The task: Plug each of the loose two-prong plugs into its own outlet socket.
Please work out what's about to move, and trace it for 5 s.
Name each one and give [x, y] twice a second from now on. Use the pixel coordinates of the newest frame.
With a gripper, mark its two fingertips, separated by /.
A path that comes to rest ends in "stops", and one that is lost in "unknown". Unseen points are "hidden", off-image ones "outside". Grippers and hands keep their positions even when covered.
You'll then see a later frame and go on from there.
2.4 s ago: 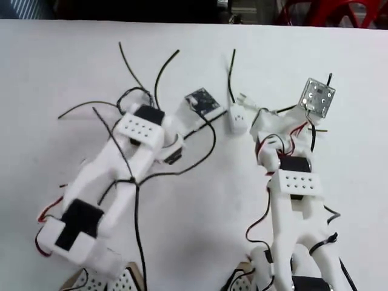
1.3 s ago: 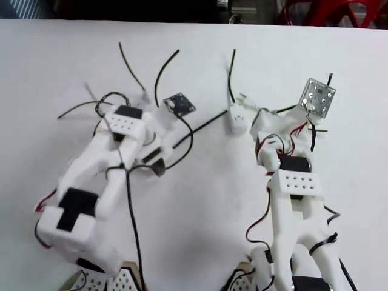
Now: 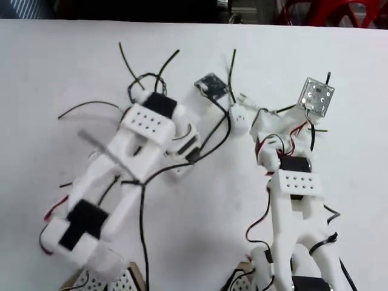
white two-prong plug with black wire: [267, 116] [247, 123] [189, 147] [183, 156] [177, 158] [173, 160] [176, 158] [175, 160] [175, 163] [177, 165] [178, 167]
left gripper: [188, 162]/[175, 149] [148, 138]/[137, 132] [97, 155]/[87, 153] [97, 158]/[87, 157] stops
right gripper: [260, 114]/[268, 121] [240, 122]/[249, 127] [182, 149]/[192, 148] [176, 160]/[186, 156] [169, 161]/[180, 157] [166, 164]/[177, 159] [169, 162]/[180, 158] [168, 164]/[179, 160] [168, 167]/[179, 162] [170, 170]/[181, 164] [173, 173]/[183, 166]

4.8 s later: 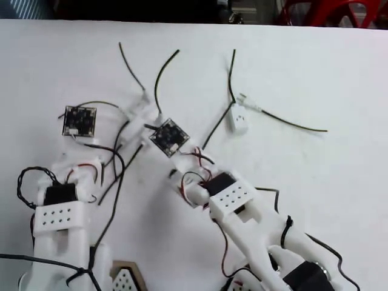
white outlet socket with straight black wire: hidden hidden hidden [187, 172] [187, 171] [187, 171] [187, 171] [187, 170] [186, 170] [184, 169] [169, 152]
white two-prong plug with black wire: [178, 167] hidden hidden hidden hidden hidden hidden hidden [172, 173] [173, 177] [162, 164]
right gripper: [172, 173]/[182, 166] [174, 174]/[184, 167] [176, 175]/[186, 168] [177, 177]/[187, 170] [177, 175]/[187, 169] [177, 175]/[186, 168] [174, 176]/[184, 169] [170, 174]/[180, 168] [168, 173]/[180, 167] [167, 174]/[181, 166] [156, 159]/[171, 150]

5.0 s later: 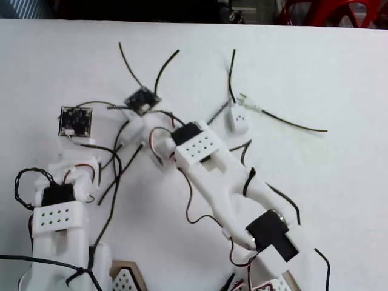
white two-prong plug with black wire: [162, 164] [158, 153] [156, 151] stops
white outlet socket with curved black wire: [238, 118] [238, 118] [238, 118] [238, 118] [238, 118] [235, 127] [234, 146] [238, 159] [239, 164] stops
white two-prong plug with yellow-black wire: [250, 104] [250, 104] [250, 104] [250, 104] [250, 104] [243, 110] [243, 124] hidden hidden hidden hidden
right gripper: [156, 159]/[171, 150] [152, 144]/[166, 134] [215, 121]/[232, 120] [250, 104]/[268, 111] [242, 98]/[260, 111] [233, 103]/[250, 116] [231, 125]/[248, 128] [239, 126]/[254, 128] [245, 126]/[258, 128] [242, 128]/[254, 130] [234, 130]/[246, 132]

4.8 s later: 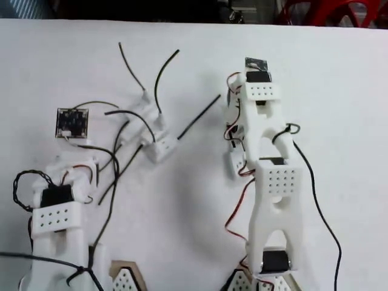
white two-prong plug with yellow-black wire: hidden hidden hidden hidden hidden [185, 145] [180, 157] [176, 167] [175, 166] [175, 165] [168, 179]
left gripper: [92, 161]/[81, 159] [92, 161]/[81, 159] [92, 161]/[81, 159] [92, 161]/[81, 159] [92, 161]/[81, 159] [94, 160]/[83, 159] [118, 153]/[109, 150] [149, 145]/[142, 141] [155, 140]/[148, 136] [134, 131]/[128, 129] [151, 124]/[145, 122]
right gripper: [234, 130]/[247, 132] [234, 131]/[246, 133] [234, 133]/[245, 135] [235, 128]/[247, 130] [226, 133]/[237, 132] [180, 150]/[191, 145] [175, 164]/[186, 159] [170, 176]/[181, 170] [170, 175]/[181, 169] [170, 174]/[180, 168] [162, 181]/[173, 174]

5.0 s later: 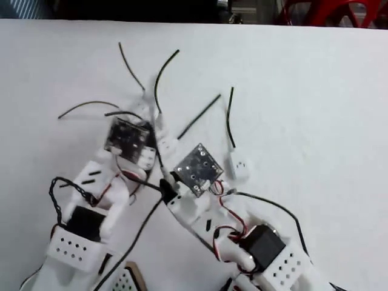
white outlet socket with curved black wire: [239, 164] [239, 164] [239, 164] [239, 164] [232, 167] [205, 180] [208, 180] [208, 180] [207, 179] [201, 175] [195, 172]
white two-prong plug with yellow-black wire: [168, 179] [176, 175] [193, 160] [239, 128] hidden hidden [244, 124] [259, 118] [271, 113] stops
left gripper: [151, 124]/[145, 122] [173, 129]/[169, 128] [162, 130]/[157, 130] [138, 133]/[132, 132] [138, 133]/[132, 132] [144, 137]/[139, 135] [174, 154]/[167, 150] [192, 170]/[183, 164] [206, 183]/[195, 174] [202, 181]/[190, 170] [198, 178]/[185, 165]
right gripper: [162, 181]/[173, 174] [170, 183]/[181, 175] [185, 157]/[197, 153] [233, 129]/[244, 128] [238, 148]/[249, 148] [217, 151]/[227, 149] [237, 125]/[247, 128] [252, 117]/[261, 122] [264, 110]/[273, 117] stops

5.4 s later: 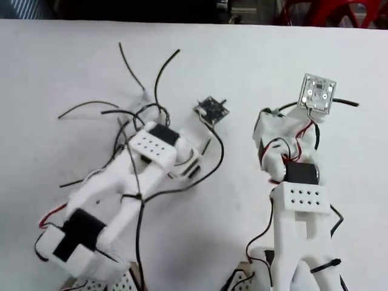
white two-prong plug with yellow-black wire: [271, 113] [270, 114] [269, 115] [267, 116] [239, 133] [211, 149] [188, 163] [184, 163] [180, 163] [178, 164] [178, 167]
left gripper: [195, 176]/[181, 162] [196, 176]/[183, 160] [197, 175]/[184, 157] [198, 175]/[186, 155] [174, 172]/[154, 156] [150, 169]/[123, 158] [130, 166]/[98, 159] [128, 168]/[95, 162] [126, 169]/[93, 164] stops
right gripper: [264, 110]/[273, 117] [263, 111]/[272, 118] [262, 112]/[270, 119] [261, 113]/[269, 120] [233, 131]/[242, 136] [204, 149]/[215, 151] [181, 163]/[192, 164] [177, 164]/[188, 164] [173, 165]/[184, 164] [171, 166]/[182, 164] [172, 168]/[183, 166]

